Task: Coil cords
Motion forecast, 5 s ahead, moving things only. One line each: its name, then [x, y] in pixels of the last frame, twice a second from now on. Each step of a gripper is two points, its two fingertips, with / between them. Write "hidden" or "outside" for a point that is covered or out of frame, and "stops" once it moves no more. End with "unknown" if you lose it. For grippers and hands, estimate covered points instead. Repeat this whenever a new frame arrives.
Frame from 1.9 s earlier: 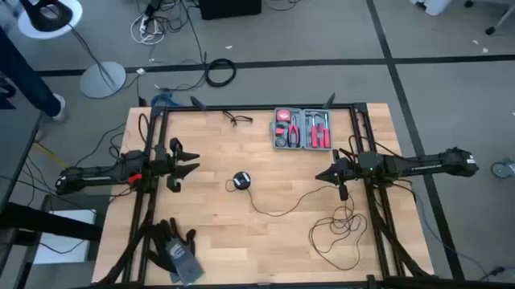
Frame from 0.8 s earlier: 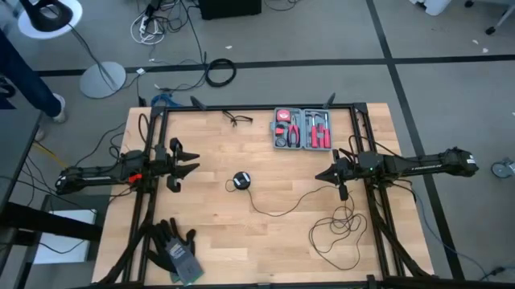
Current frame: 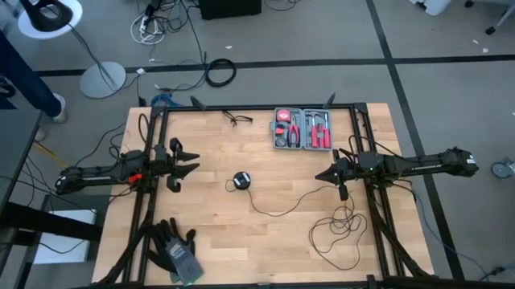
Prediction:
robot's right gripper: [315, 177]/[315, 177] [315, 177]/[315, 177] [315, 177]/[315, 177] [315, 177]/[315, 177] [315, 177]/[315, 177] [315, 177]/[315, 177] [315, 177]/[315, 177] [315, 177]/[315, 177] [315, 177]/[315, 177] [315, 164]/[315, 164] [309, 154]/[309, 154]

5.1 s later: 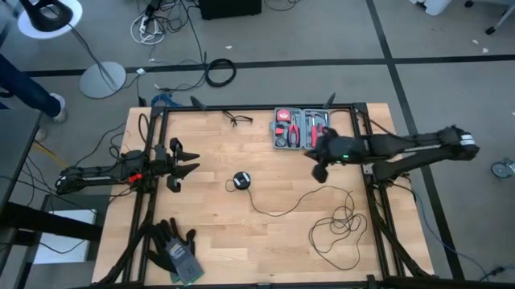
robot's right gripper: [303, 154]/[303, 154] [270, 162]/[271, 160] [251, 174]/[254, 171] [246, 179]/[248, 175] [246, 184]/[248, 181] [244, 181]/[247, 179] [244, 180]/[246, 178] [245, 180]/[247, 179] [245, 179]/[245, 179] [253, 175]/[253, 175] [294, 151]/[294, 151]

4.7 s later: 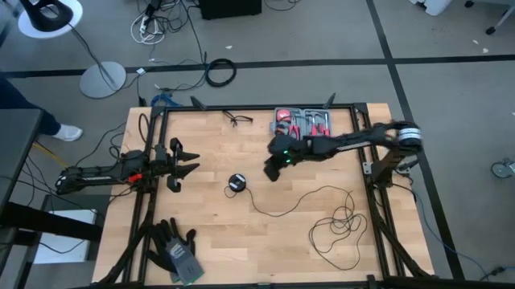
round black puck: [237, 183] [237, 183] [237, 183] [237, 183] [235, 184] [231, 181] [246, 171] [272, 174] [281, 179] stops
robot's left gripper: [199, 156]/[199, 164] [199, 156]/[199, 164] [199, 156]/[199, 164] [199, 156]/[199, 164] [199, 156]/[199, 164] [199, 156]/[199, 164] [199, 156]/[199, 164] [199, 156]/[199, 164] [199, 156]/[199, 164] [194, 151]/[194, 159] [190, 141]/[191, 148]
robot's right gripper: [267, 162]/[267, 162] [312, 155]/[312, 155] [300, 175]/[300, 175] [263, 181]/[267, 175] [239, 184]/[243, 179] [231, 185]/[231, 185] [252, 174]/[252, 174] [281, 182]/[281, 182] [285, 190]/[285, 189] [283, 187]/[283, 187] [282, 185]/[282, 185]

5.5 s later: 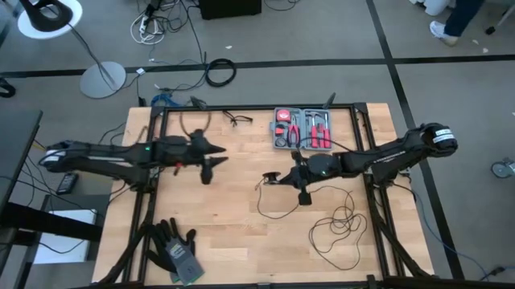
round black puck: [271, 177] [263, 168] [256, 168] [254, 167] [256, 164] [248, 164] [238, 166] [229, 168] stops
robot's left gripper: [227, 150]/[229, 158] [243, 153]/[245, 160] [244, 157]/[246, 164] [249, 162]/[251, 168] [251, 165]/[251, 165] [242, 155]/[242, 155] [230, 160]/[230, 160] [222, 169]/[222, 169] stops
robot's right gripper: [278, 182]/[278, 182] [269, 171]/[269, 171] [260, 171]/[260, 171] [260, 172]/[260, 172] [261, 171]/[261, 170] [278, 161]/[278, 158] [287, 179]/[287, 179] [270, 191]/[270, 191] [245, 183]/[245, 182] [243, 190]/[244, 184] [240, 191]/[241, 183]

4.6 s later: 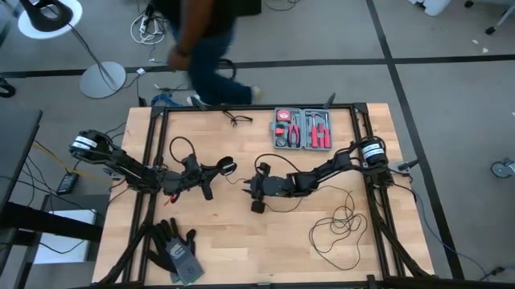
robot's right gripper: [241, 190]/[243, 183] [240, 191]/[241, 183] [240, 188]/[241, 180] [240, 183]/[241, 176] [239, 182]/[239, 181] [231, 186]/[231, 186] [231, 169]/[231, 169] [245, 167]/[245, 167] [254, 184]/[254, 184] [247, 185]/[248, 182] [239, 186]/[240, 179]

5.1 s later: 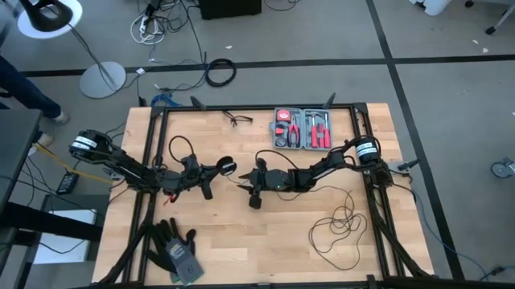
robot's right gripper: [238, 186]/[239, 179] [232, 183]/[233, 183] [220, 176]/[220, 176] [234, 157]/[234, 157] [244, 175]/[245, 173] [255, 186]/[255, 185] [257, 174]/[257, 173] [243, 175]/[244, 171] [239, 177]/[239, 177] [227, 176]/[227, 176] [230, 168]/[230, 168]

